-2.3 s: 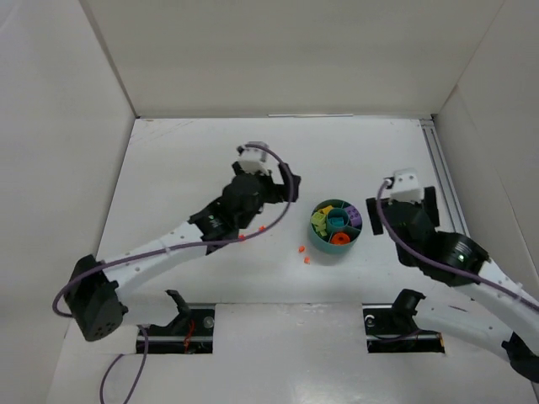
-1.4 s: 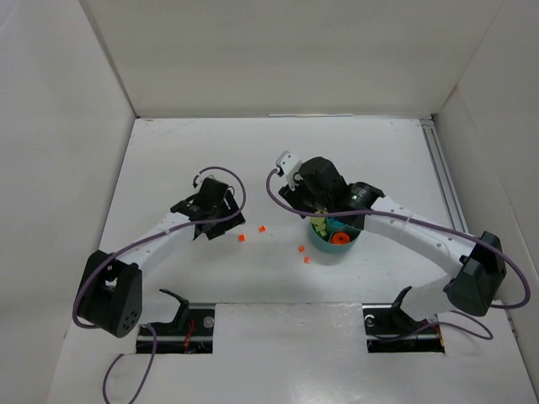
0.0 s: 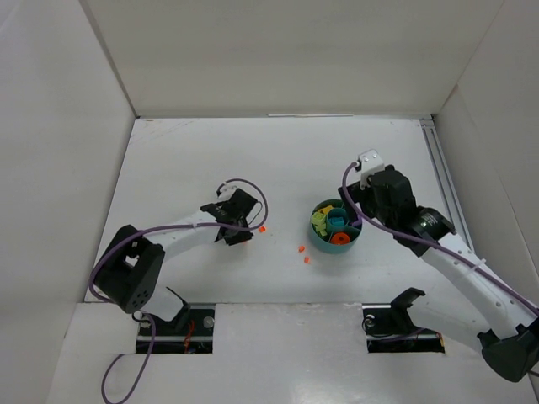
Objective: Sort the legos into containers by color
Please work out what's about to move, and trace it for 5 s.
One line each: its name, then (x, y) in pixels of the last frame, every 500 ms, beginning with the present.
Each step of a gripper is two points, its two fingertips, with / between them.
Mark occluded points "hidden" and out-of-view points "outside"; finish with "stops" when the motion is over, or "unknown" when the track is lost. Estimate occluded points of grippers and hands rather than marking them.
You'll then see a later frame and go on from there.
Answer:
robot's left gripper: (242, 239)/(246, 238) (318, 207)/(322, 208) (354, 213)/(358, 216) (351, 218)/(355, 221) (349, 220)/(356, 225) (343, 216)/(354, 223) (255, 186)/(286, 184) (197, 226)/(221, 207) stops
robot's right gripper: (348, 202)/(378, 188) (391, 203)/(426, 199) (402, 210)/(439, 210) (411, 211)/(448, 215) (411, 212)/(449, 215) (411, 212)/(448, 215) (364, 206)/(394, 190) (288, 221)/(304, 200) (260, 222)/(271, 212) (260, 230)/(270, 221) (258, 232)/(266, 224)

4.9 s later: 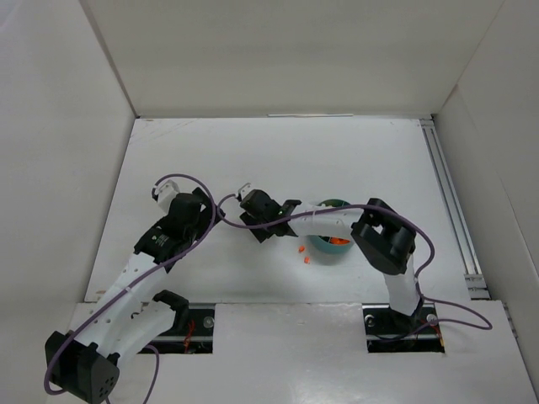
robot's left gripper: (197, 229)/(220, 210) (197, 229)/(221, 209) (199, 229)/(222, 210) (209, 227)/(233, 210) (225, 228)/(250, 216) (250, 231)/(278, 226) (279, 233)/(303, 235) (294, 239)/(309, 242) (296, 244)/(308, 246) (295, 247)/(304, 249) (297, 248)/(303, 249)
robot's right gripper: (258, 232)/(268, 224) (259, 230)/(263, 227) (270, 219)/(273, 217) (338, 221)/(342, 220) (354, 225)/(359, 223) (351, 228)/(358, 225) (359, 221)/(390, 214) (373, 220)/(406, 215) (373, 219)/(407, 215) stops

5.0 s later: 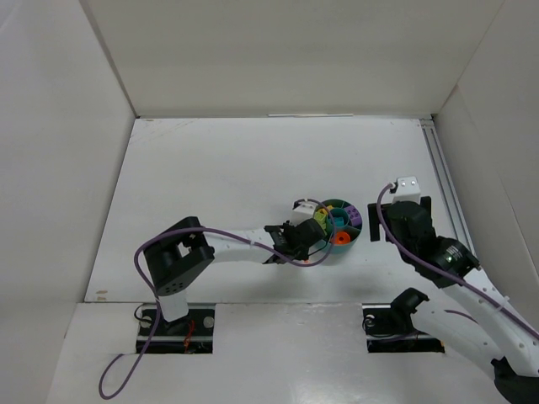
robot's left gripper: (297, 248)/(303, 249) (299, 249)/(303, 250) (299, 249)/(301, 250) (316, 234)/(318, 235) (349, 221)/(351, 222) (350, 224)/(354, 227) (347, 225)/(351, 228) (258, 222)/(284, 223) (232, 238)/(263, 232) stops
robot's right gripper: (376, 220)/(410, 216) (379, 221)/(413, 217) (380, 221)/(414, 218) (386, 219)/(421, 217) (394, 216)/(429, 217) (396, 215)/(432, 217) (394, 216)/(430, 217) (335, 225)/(360, 204) (298, 261)/(308, 240) (303, 270)/(308, 257) (305, 264)/(310, 254)

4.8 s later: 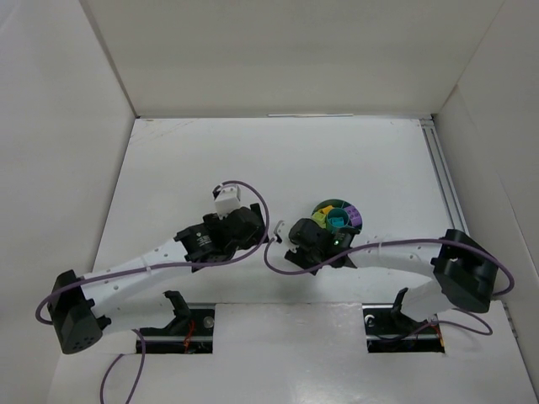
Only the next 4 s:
robot's left gripper: (232, 235)/(263, 229) (232, 235)/(264, 229) (234, 233)/(266, 227) (234, 233)/(266, 227) (233, 232)/(265, 226) (233, 230)/(264, 224) (236, 229)/(267, 224) (238, 230)/(269, 225) (221, 217)/(250, 205)
robot's right gripper: (304, 265)/(310, 253) (304, 264)/(308, 255) (302, 261)/(305, 255) (305, 261)/(306, 257) (309, 249)/(311, 246) (349, 218)/(352, 215) (351, 222)/(354, 219) (348, 226)/(355, 218) (386, 201)/(419, 196)

